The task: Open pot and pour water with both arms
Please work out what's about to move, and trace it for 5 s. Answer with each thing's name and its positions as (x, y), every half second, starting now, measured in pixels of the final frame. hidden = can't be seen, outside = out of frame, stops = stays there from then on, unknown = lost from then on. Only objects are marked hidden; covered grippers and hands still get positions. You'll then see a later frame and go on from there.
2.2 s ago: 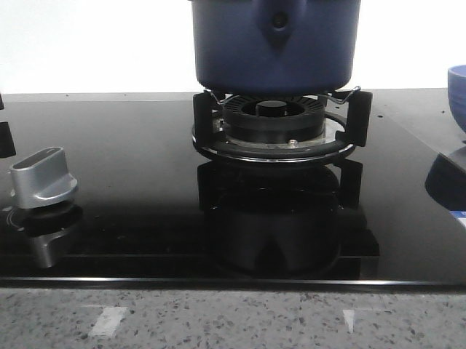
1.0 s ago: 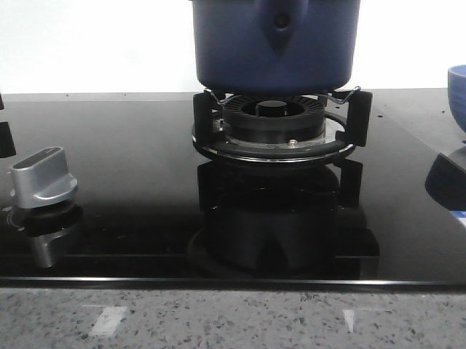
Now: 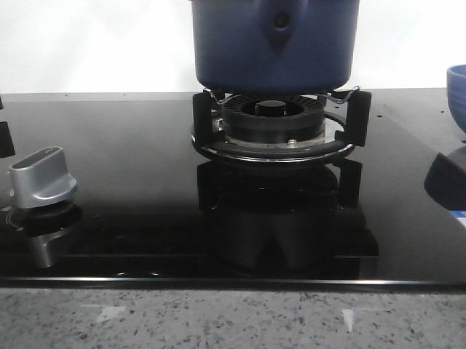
light blue bowl: (458, 97) (457, 97) (455, 79) (452, 46) hidden hidden hidden hidden hidden hidden hidden

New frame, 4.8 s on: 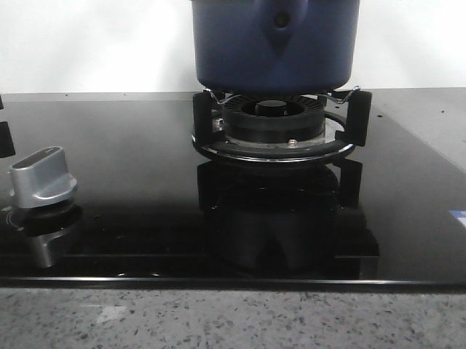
light blue bowl: hidden hidden hidden hidden (459, 15) (459, 58) (460, 87) (460, 92) stops

